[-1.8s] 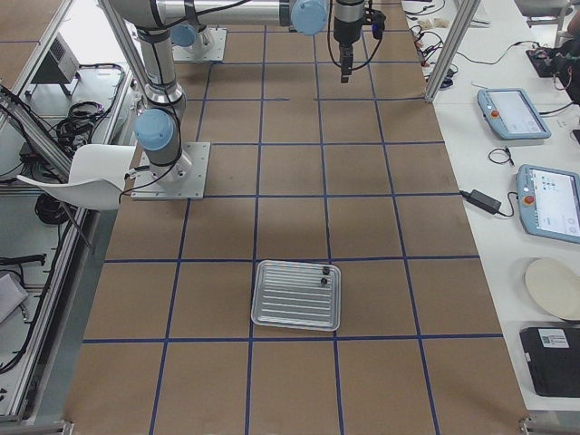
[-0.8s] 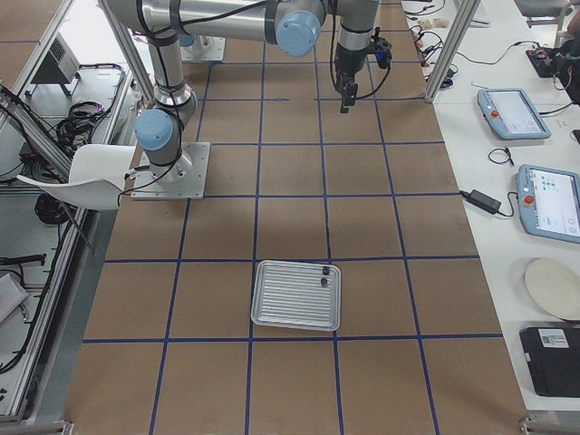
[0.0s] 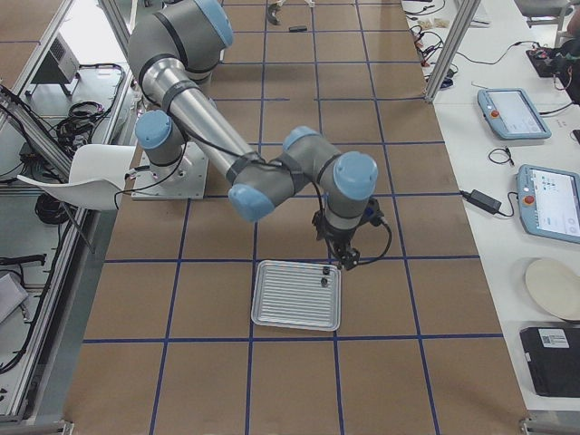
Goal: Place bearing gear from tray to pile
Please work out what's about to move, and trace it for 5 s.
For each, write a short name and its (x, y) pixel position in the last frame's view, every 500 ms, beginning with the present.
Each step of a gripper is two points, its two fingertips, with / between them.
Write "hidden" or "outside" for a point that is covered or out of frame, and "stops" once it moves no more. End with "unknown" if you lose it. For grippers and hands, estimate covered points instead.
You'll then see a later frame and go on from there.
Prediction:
small black bearing gear: (324, 282) hidden hidden hidden hidden hidden hidden hidden hidden hidden (314, 99)
robot's right gripper: (322, 238)/(341, 264) (310, 274)/(330, 297) (309, 273)/(325, 296) (313, 272)/(328, 292) (315, 273)/(328, 291) (320, 281)/(324, 287) (321, 278)/(325, 284) (330, 224)/(333, 230) (332, 146)/(332, 151) (321, 110)/(321, 114) (311, 98)/(310, 101)

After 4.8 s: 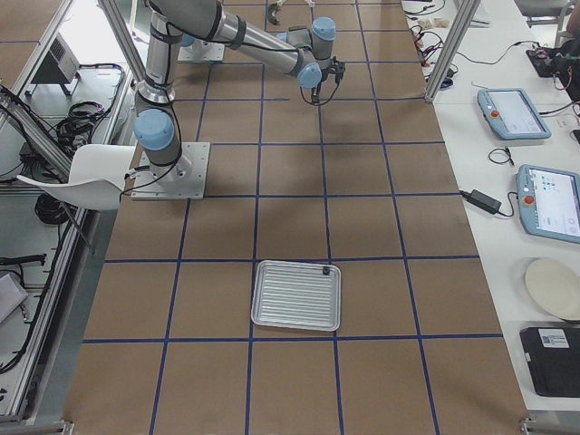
robot's left gripper: outside/(306, 1) outside/(307, 1) outside/(308, 1) outside/(309, 9) (308, 31)/(310, 43) (310, 76)/(313, 89) (309, 91)/(312, 105) (309, 91)/(311, 105) (311, 90)/(313, 104) (312, 93)/(315, 105) (313, 98)/(313, 101)
robot's right gripper: (314, 99)/(314, 103) (312, 95)/(311, 99) (328, 86)/(326, 100) (341, 115)/(340, 134) (333, 182)/(338, 207) (325, 248)/(333, 274) (319, 261)/(327, 283) (311, 267)/(327, 281) (311, 273)/(329, 284) stops

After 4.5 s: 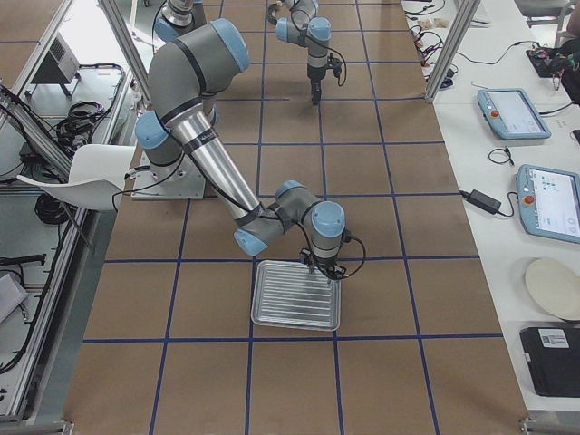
robot's left gripper: (312, 94)/(314, 105) (313, 98)/(313, 101) (319, 83)/(320, 86) (325, 44)/(325, 47) (323, 12)/(323, 15) (313, 1)/(312, 3) (304, 9)/(303, 11) (302, 6)/(300, 13) outside/(310, 8) (318, 2)/(316, 12) (321, 8)/(319, 19)
robot's right gripper: (313, 272)/(329, 282) (314, 271)/(330, 280) (315, 268)/(331, 277) (318, 267)/(332, 274) (323, 270)/(328, 273) (324, 259)/(329, 262) (330, 196)/(335, 199) (328, 131)/(331, 134) (319, 94)/(320, 97) (311, 96)/(312, 99) (321, 78)/(326, 88)

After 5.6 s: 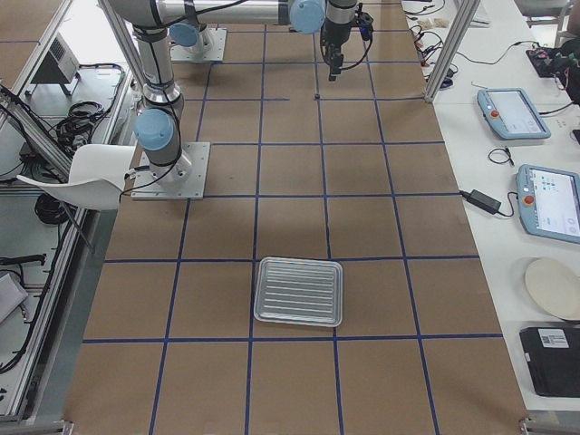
robot's left gripper: (322, 35)/(323, 47) (315, 65)/(317, 78) (312, 81)/(314, 93) (315, 89)/(317, 101) (317, 91)/(318, 101) (317, 95)/(317, 98) (322, 75)/(323, 78) (327, 38)/(327, 41) (321, 16)/(320, 19) (306, 13)/(306, 16) (301, 19)/(301, 22)
robot's right gripper: (327, 62)/(331, 80) (310, 73)/(309, 91) (312, 70)/(311, 89) (311, 69)/(311, 88) (311, 68)/(311, 86) (305, 66)/(304, 85) stops

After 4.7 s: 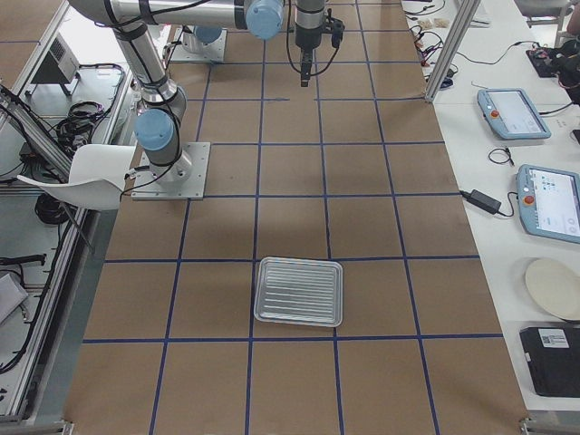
robot's left gripper: (303, 16)/(303, 18) (301, 20)/(300, 22) (301, 19)/(300, 22) (300, 18)/(299, 21) (301, 18)/(300, 20) (305, 6)/(303, 16) outside/(310, 9) outside/(315, 0) outside outside outside

